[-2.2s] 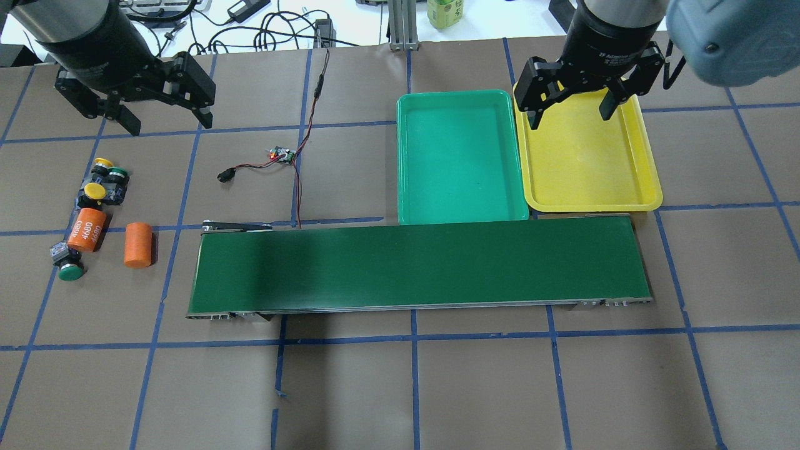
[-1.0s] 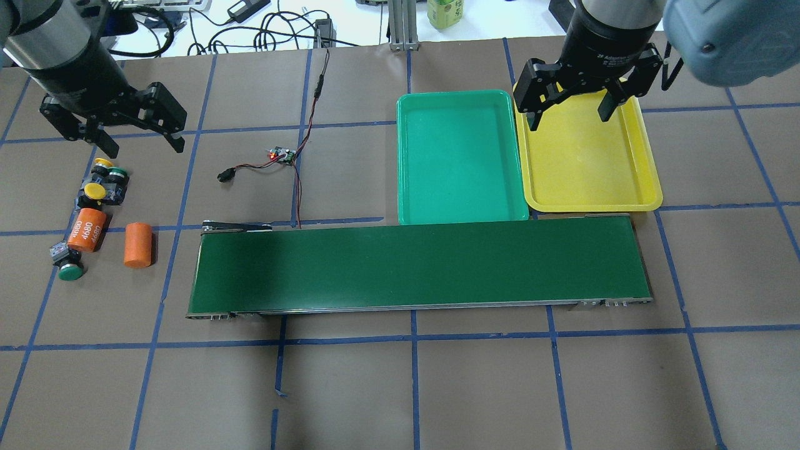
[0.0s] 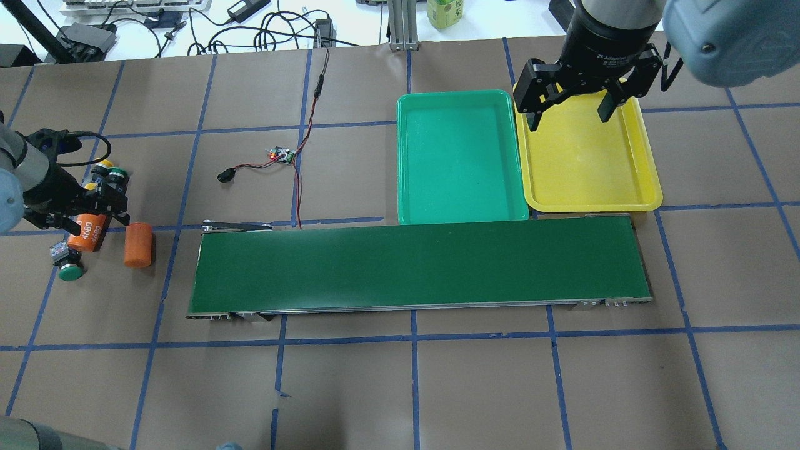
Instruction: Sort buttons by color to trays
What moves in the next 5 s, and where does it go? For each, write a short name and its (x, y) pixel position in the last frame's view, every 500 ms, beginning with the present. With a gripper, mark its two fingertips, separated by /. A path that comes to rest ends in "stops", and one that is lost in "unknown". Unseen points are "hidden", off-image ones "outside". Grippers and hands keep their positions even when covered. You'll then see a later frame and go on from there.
plain orange cylinder: (138, 245) (138, 245) (138, 235) (139, 217) (156, 205) (206, 221) (237, 242) (252, 254) (263, 260) (273, 263) (282, 264)
robot's left gripper: (81, 231)/(127, 221) (106, 242)/(148, 235) (124, 251)/(158, 246) (126, 231)/(147, 232) (153, 202)/(171, 212) (202, 219)/(217, 237) (243, 237)/(250, 261) (247, 246)/(248, 272) (235, 219)/(239, 266) (196, 204)/(209, 251) (90, 219)/(117, 254)
robot's right gripper: (533, 126)/(598, 118) (533, 125)/(598, 118) (533, 125)/(598, 118) (533, 125)/(598, 118) (533, 126)/(598, 118) (533, 127)/(598, 119) (533, 128)/(598, 120) (533, 128)/(598, 120) (533, 128)/(598, 120) (536, 133)/(599, 123) (561, 157)/(618, 141)

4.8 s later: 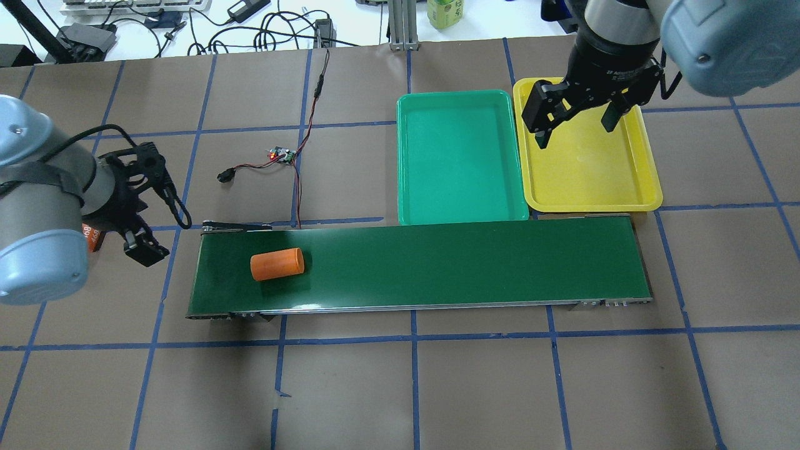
plain orange cylinder: (278, 264) (287, 264) (298, 264) (308, 263) (319, 263) (330, 262) (340, 261) (350, 261) (360, 260) (370, 260) (381, 260)
orange cylinder marked 4680: (86, 229) (88, 228) (88, 228) (88, 227) (88, 227) (80, 223) (102, 212) (187, 217) (234, 240) (252, 254) (265, 258)
robot's left gripper: (145, 211)/(166, 253) (49, 216)/(79, 245) (38, 228)/(73, 242) (56, 231)/(96, 232) (77, 230)/(109, 230) (73, 223)/(95, 224) (87, 213)/(110, 217) (182, 213)/(201, 227) (237, 230)/(246, 253) (251, 244)/(255, 269) (246, 222)/(258, 268)
robot's right gripper: (543, 143)/(603, 129) (580, 171)/(632, 153) (586, 204)/(630, 179) (589, 230)/(621, 194) (597, 238)/(613, 192) (604, 242)/(604, 192) (599, 244)/(595, 194) (592, 255)/(583, 205) stops

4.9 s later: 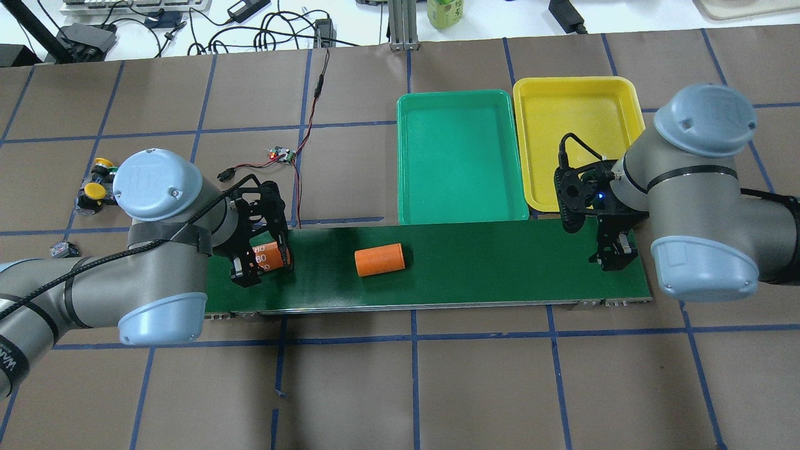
plain orange cylinder: (379, 260) (390, 260) (400, 260) (411, 259) (422, 259) (432, 258) (441, 257) (451, 257) (460, 256) (470, 256) (480, 255)
orange cylinder marked 4680: (264, 257) (273, 259) (283, 258) (293, 258) (304, 257) (313, 257) (322, 257) (332, 256) (341, 256) (351, 256) (361, 255)
green push button: (66, 261) hidden hidden hidden (66, 261) (66, 262) (64, 250) (100, 223) (181, 226) (227, 241) (245, 253)
robot's left gripper: (250, 230)/(259, 269) (214, 184)/(233, 230) (83, 180)/(112, 216) (18, 223)/(50, 249) (31, 251)/(71, 256) (46, 259)/(84, 260) (53, 251)/(72, 252) (87, 212)/(108, 216) (180, 215)/(202, 219) (229, 248)/(250, 251) (225, 240)/(267, 246)

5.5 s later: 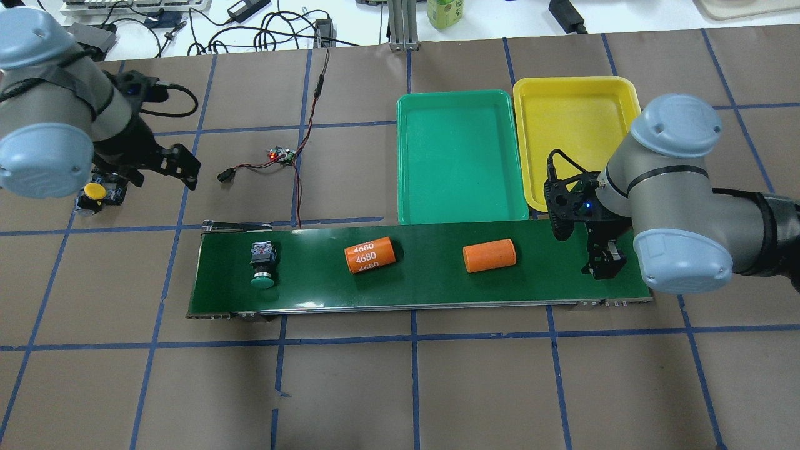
plain orange cylinder: (489, 255) (500, 255) (510, 255) (521, 255) (531, 254) (542, 254) (552, 252) (563, 252) (574, 252) (585, 251) (595, 251)
orange cylinder marked 4680: (370, 255) (380, 254) (390, 254) (400, 253) (411, 253) (421, 253) (431, 252) (442, 252) (452, 251) (462, 251) (473, 250)
green push button: (262, 264) (273, 264) (283, 264) (293, 263) (303, 263) (313, 263) (324, 262) (333, 262) (343, 261) (353, 261) (364, 260)
yellow push button: (92, 196) (92, 196) (92, 196) (92, 196) (92, 196) (92, 196) (92, 195) (84, 186) (98, 175) (158, 174) (233, 221)
robot's left gripper: (142, 183)/(190, 185) (37, 177)/(80, 183) (42, 190)/(78, 199) (69, 192)/(93, 212) (80, 195)/(95, 218) (82, 189)/(92, 209) (85, 189)/(95, 208) (84, 186)/(90, 196) (85, 172)/(93, 181) (152, 167)/(165, 172) (230, 215)/(246, 214)
robot's right gripper: (584, 269)/(572, 223) (582, 274)/(570, 226) (582, 274)/(570, 226) (581, 272)/(569, 224) (583, 247)/(572, 199) (581, 245)/(576, 196) (568, 244)/(588, 202) (553, 234)/(594, 207) (547, 230)/(598, 218) stops

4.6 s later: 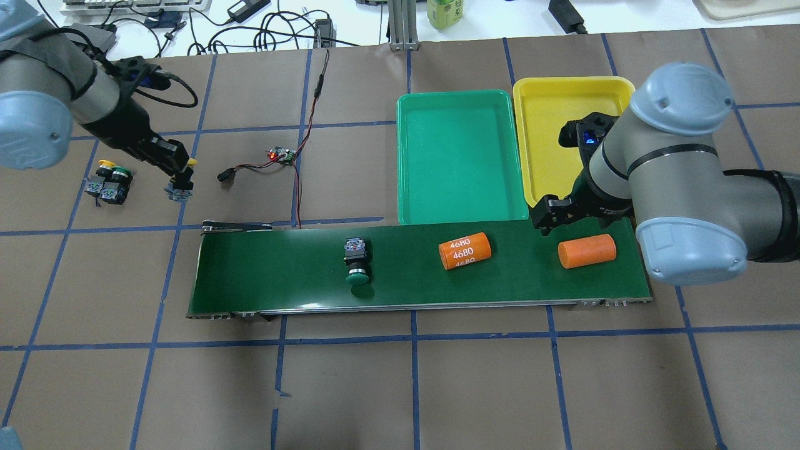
plain orange cylinder: (588, 251) (598, 251) (608, 250) (619, 250) (629, 250) hidden hidden hidden hidden hidden (690, 239)
orange cylinder marked 4680: (465, 251) (475, 250) (485, 250) (496, 249) (507, 249) (518, 249) (528, 248) (538, 248) (549, 247) (559, 247) (569, 246)
green push button: (356, 261) (367, 260) (377, 260) (387, 259) (398, 259) (408, 259) (419, 259) (430, 258) (439, 257) (449, 257) (458, 256)
yellow push button: (181, 180) (240, 230) (250, 255) (263, 253) (275, 252) (285, 252) (295, 252) (305, 252) (314, 252) (324, 252) (333, 251)
robot's left gripper: (177, 173)/(190, 177) (236, 229)/(252, 227) (231, 255)/(254, 251) (180, 222)/(229, 214) (101, 185)/(146, 185) (80, 179)/(118, 184) (91, 188)/(127, 195) (98, 196)/(132, 202) (107, 196)/(125, 200) (102, 190)/(136, 196) (108, 193)/(139, 198)
robot's right gripper: (544, 229)/(597, 224) (542, 229)/(595, 224) (542, 232)/(594, 226) (542, 233)/(594, 226) (541, 231)/(593, 224) (542, 231)/(594, 224) (537, 235)/(588, 229) (535, 230)/(585, 225) (534, 231)/(584, 226) (533, 229)/(583, 223) (531, 225)/(581, 219)

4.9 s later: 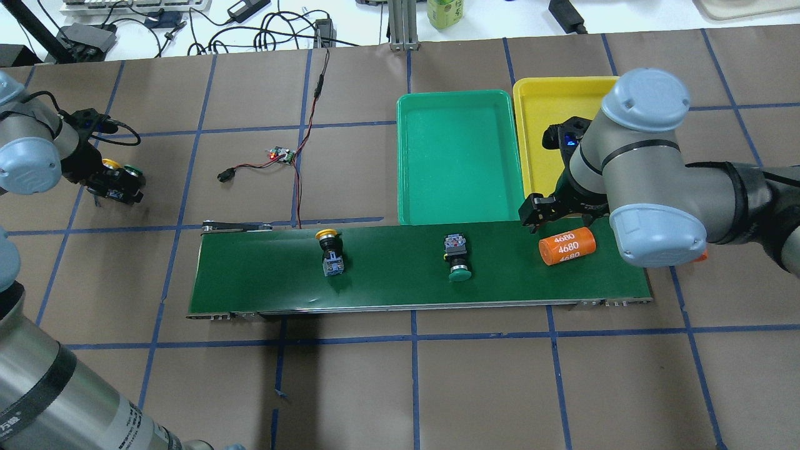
plain orange cylinder: (690, 239) (689, 238) (689, 238) (689, 238) (689, 238) (689, 238) (689, 238) (689, 238) (708, 239) (729, 240) (772, 247)
orange cylinder marked 4680: (568, 246) (576, 245) (585, 245) hidden hidden (618, 244) (626, 243) (635, 241) (648, 231) (661, 221) (667, 225)
green push button: (456, 256) (466, 256) (475, 256) (485, 256) (496, 256) (506, 255) (507, 235) (509, 214) (490, 186) (471, 159) (471, 159)
yellow push button: (331, 251) (340, 251) (349, 251) (358, 251) (368, 251) (378, 250) (385, 251) (391, 251) (399, 251) (407, 251) (414, 251)
green push button: (126, 185) (128, 185) (130, 184) (125, 168) (175, 190) (230, 216) (254, 238) (277, 259) (286, 259) (295, 260) (302, 259)
robot's left gripper: (107, 192)/(139, 198) (113, 193)/(135, 197) (116, 193)/(134, 197) (116, 178)/(132, 182) (149, 191)/(167, 193) (222, 226)/(243, 225) (252, 260)/(273, 258) (225, 241)/(271, 237) (125, 185)/(174, 183) (61, 164)/(104, 168) (73, 166)/(113, 171)
robot's right gripper: (532, 227)/(581, 221) (525, 215)/(575, 208) (512, 217)/(561, 211) (496, 229)/(546, 224) (478, 249)/(527, 243) (477, 239)/(520, 233) (493, 239)/(513, 236) (490, 199)/(510, 196) (468, 141)/(487, 138) (455, 140)/(497, 134) (468, 158)/(515, 151)

